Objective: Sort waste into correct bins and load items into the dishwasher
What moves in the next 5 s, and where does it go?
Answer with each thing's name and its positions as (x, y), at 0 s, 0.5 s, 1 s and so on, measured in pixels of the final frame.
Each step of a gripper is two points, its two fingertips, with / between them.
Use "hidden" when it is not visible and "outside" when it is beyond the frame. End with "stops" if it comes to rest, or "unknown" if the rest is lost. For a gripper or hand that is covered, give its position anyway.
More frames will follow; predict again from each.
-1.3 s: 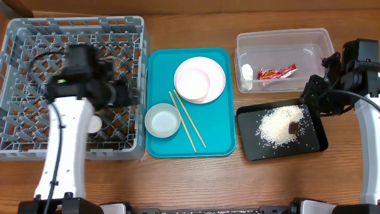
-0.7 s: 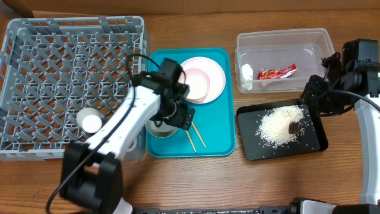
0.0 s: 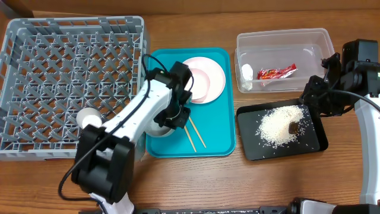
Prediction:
grey bowl: (161, 120) (149, 105) (137, 90) (125, 75) (119, 75) (112, 77) (104, 86) (103, 91) stops
robot's left gripper: (175, 127)/(175, 127) (145, 86)/(145, 86) (125, 78)/(125, 78) (128, 76)/(128, 75) (119, 75)/(119, 75) (114, 77)/(115, 77) (97, 92)/(105, 83) (84, 86)/(94, 76) (130, 68)/(151, 70) (194, 62)/(216, 78) (203, 89)/(213, 97)
robot's right gripper: (300, 100)/(305, 102) (300, 100)/(305, 102) (300, 101)/(305, 103) (300, 102)/(305, 104) (300, 103)/(305, 105) (300, 103)/(305, 105) (300, 103)/(305, 105) (300, 103)/(305, 105) (290, 100)/(314, 110) stops

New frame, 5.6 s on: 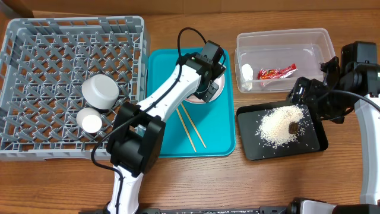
pink bowl: (193, 83) hidden (120, 45) (117, 49) (111, 55) (106, 62) stops
robot's left gripper: (203, 92)/(203, 92) (174, 48)/(175, 48) (128, 39)/(128, 39) (117, 46)/(117, 46) (98, 55)/(99, 48) (78, 69)/(78, 55) (73, 69)/(89, 56) (115, 80)/(143, 69) (143, 102)/(174, 90) (161, 128)/(188, 117) (165, 130)/(189, 118)

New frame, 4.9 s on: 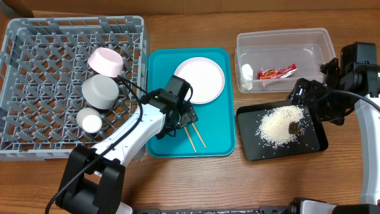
wooden chopstick: (183, 122) (183, 122) (173, 124) (158, 102) (142, 84) (129, 84) (134, 92) hidden hidden hidden hidden
wooden chopstick: (190, 118) (190, 118) (190, 118) (190, 118) (190, 118) (190, 118) (190, 118) (190, 118) (189, 119) (186, 120) (160, 101)
robot's left gripper: (165, 130)/(190, 118) (166, 133)/(184, 124) (174, 127)/(174, 127) (170, 108)/(170, 108) (137, 85)/(137, 85) (127, 86)/(131, 86) (145, 89)/(158, 86) (182, 103)/(197, 100) (183, 119)/(196, 116) (185, 119)/(185, 119) (168, 101)/(168, 101)

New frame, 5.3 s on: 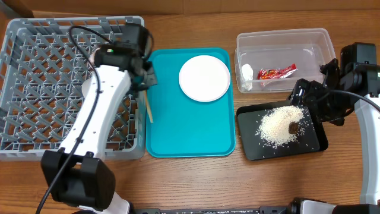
wooden chopstick: (144, 89) (128, 88) (132, 96) (130, 99) stops
pale pink plate: (204, 78) (204, 78) (204, 78) (204, 78) (202, 80) (199, 83) (186, 76) (170, 67) (154, 57) (143, 48) (136, 55)
robot's left gripper: (142, 85)/(142, 84) (129, 79)/(129, 79) (130, 85)/(135, 86) (138, 83)/(147, 84) (188, 74)/(200, 82) (194, 101)/(204, 109) (192, 108)/(192, 109) (197, 90)/(197, 90) (172, 55)/(172, 55) (152, 45)/(152, 45) (142, 48)/(142, 48)

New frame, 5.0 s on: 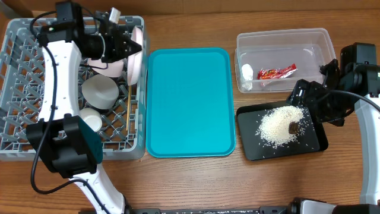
robot's left gripper: (141, 48)/(141, 48) (118, 57)/(134, 47) (98, 86)/(127, 75) (96, 103)/(127, 94) (102, 130)/(134, 121) (96, 131)/(131, 128) (95, 135)/(130, 131) stops
robot's right gripper: (287, 102)/(317, 115) (287, 100)/(317, 113) (263, 68)/(290, 74) (248, 89)/(275, 93) (262, 96)/(292, 100) (279, 114)/(312, 115) (280, 119)/(314, 121) (281, 120)/(314, 122) (284, 123)/(317, 123) (283, 117)/(315, 113) (276, 121)/(306, 119)

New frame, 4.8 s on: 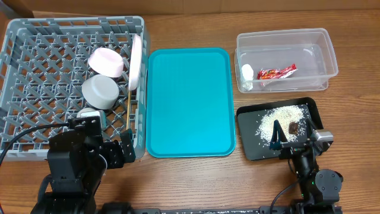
robot's left gripper: (95, 135)/(130, 132) (95, 135)/(130, 132) (95, 135)/(130, 132) (94, 138)/(129, 134) (106, 140)/(138, 138) (106, 121)/(138, 121) (110, 126)/(141, 126) stops

